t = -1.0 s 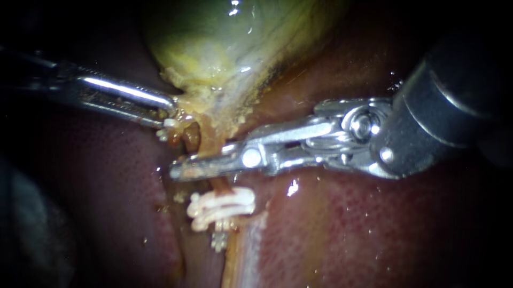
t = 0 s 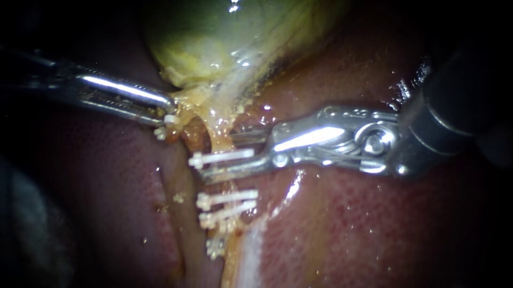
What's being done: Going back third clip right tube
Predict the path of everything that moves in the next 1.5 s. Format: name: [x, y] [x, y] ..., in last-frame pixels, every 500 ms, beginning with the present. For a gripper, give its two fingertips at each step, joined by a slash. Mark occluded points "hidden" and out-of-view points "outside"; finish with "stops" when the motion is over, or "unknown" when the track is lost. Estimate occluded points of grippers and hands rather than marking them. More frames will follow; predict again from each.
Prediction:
white surgical clip: [221, 158] [220, 158] [220, 158] [233, 161]
pale tissue tube: [226, 178] [225, 178] [225, 178] [237, 182]
left gripper: [177, 104]/[166, 123] [175, 104]/[164, 123] [176, 104]/[164, 123] [196, 107]/[186, 125]
right gripper: [205, 140]/[198, 177] [268, 120]/[265, 170] [312, 126]/[309, 182] [312, 134]/[310, 190]

